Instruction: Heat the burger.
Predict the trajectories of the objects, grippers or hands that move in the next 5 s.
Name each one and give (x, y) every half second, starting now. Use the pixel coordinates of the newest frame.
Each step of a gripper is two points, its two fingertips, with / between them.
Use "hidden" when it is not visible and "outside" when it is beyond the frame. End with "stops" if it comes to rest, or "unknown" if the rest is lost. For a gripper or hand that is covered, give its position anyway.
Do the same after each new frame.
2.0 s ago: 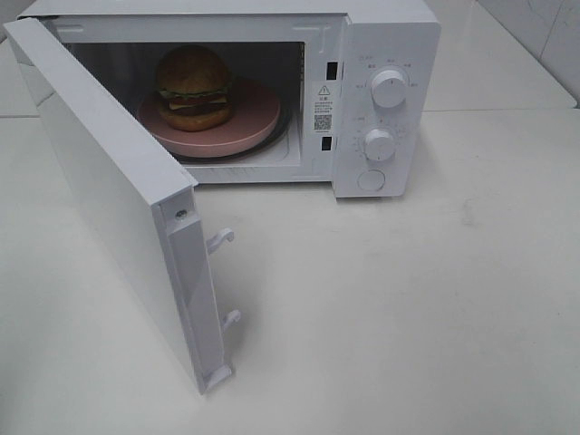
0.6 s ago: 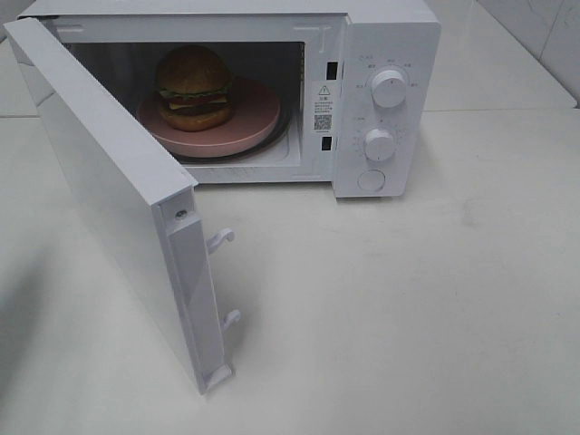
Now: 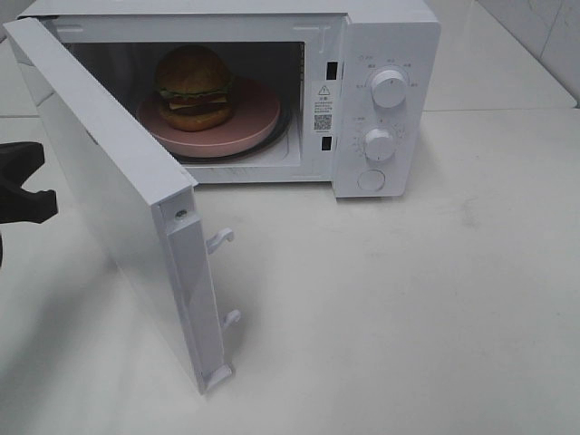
white microwave door: (118, 192) (155, 164) (185, 138) (187, 123) (188, 110) stops
left gripper: (39, 148)/(43, 156) (104, 135)/(108, 142) (165, 122)/(169, 129) (208, 108)/(213, 114) (250, 96)/(256, 101) (241, 87)/(246, 91) (218, 101)/(224, 106) (220, 211)/(229, 213) (134, 263)/(144, 257) (31, 253)/(42, 243) outside

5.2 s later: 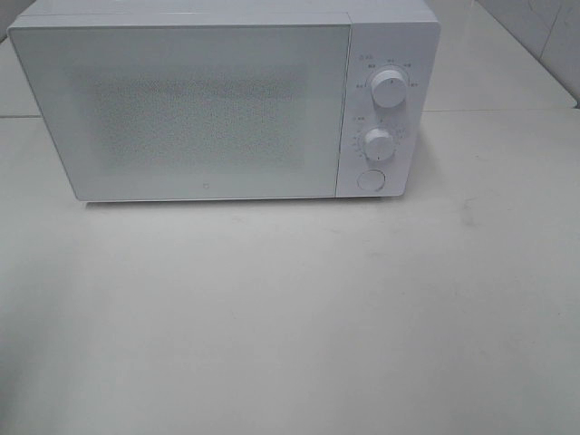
right gripper: outside outside outside outside outside outside outside outside outside (545, 103)/(555, 90) (501, 151)/(521, 145)

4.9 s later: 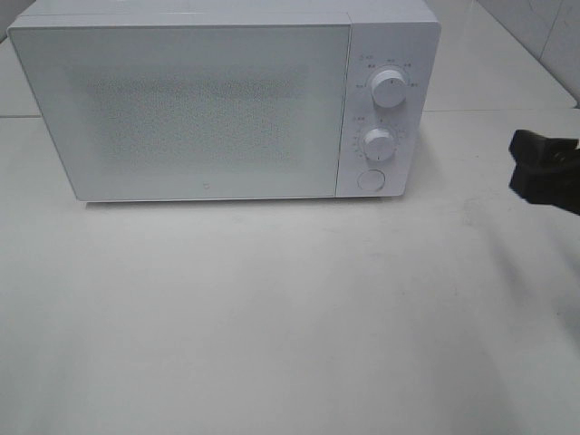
right gripper: (512, 145)/(526, 137) (455, 175)/(501, 177) (388, 178)/(446, 183) (360, 162)/(419, 164) (354, 140)/(411, 141) (348, 136)/(405, 138) (347, 139)/(403, 141) (353, 140)/(400, 142) (360, 140)/(396, 144) (368, 132)/(391, 150) (375, 130)/(379, 159)

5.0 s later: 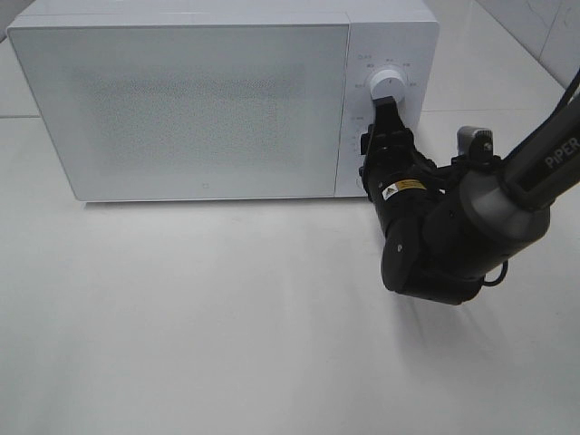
right gripper: (375, 130)/(379, 159) (382, 130)/(368, 157) (380, 128)/(367, 159) (371, 124)/(360, 168) (357, 126)/(363, 175) (322, 161)/(347, 149) (334, 193)/(357, 172) (361, 223)/(375, 208) (382, 247)/(390, 237) outside outside

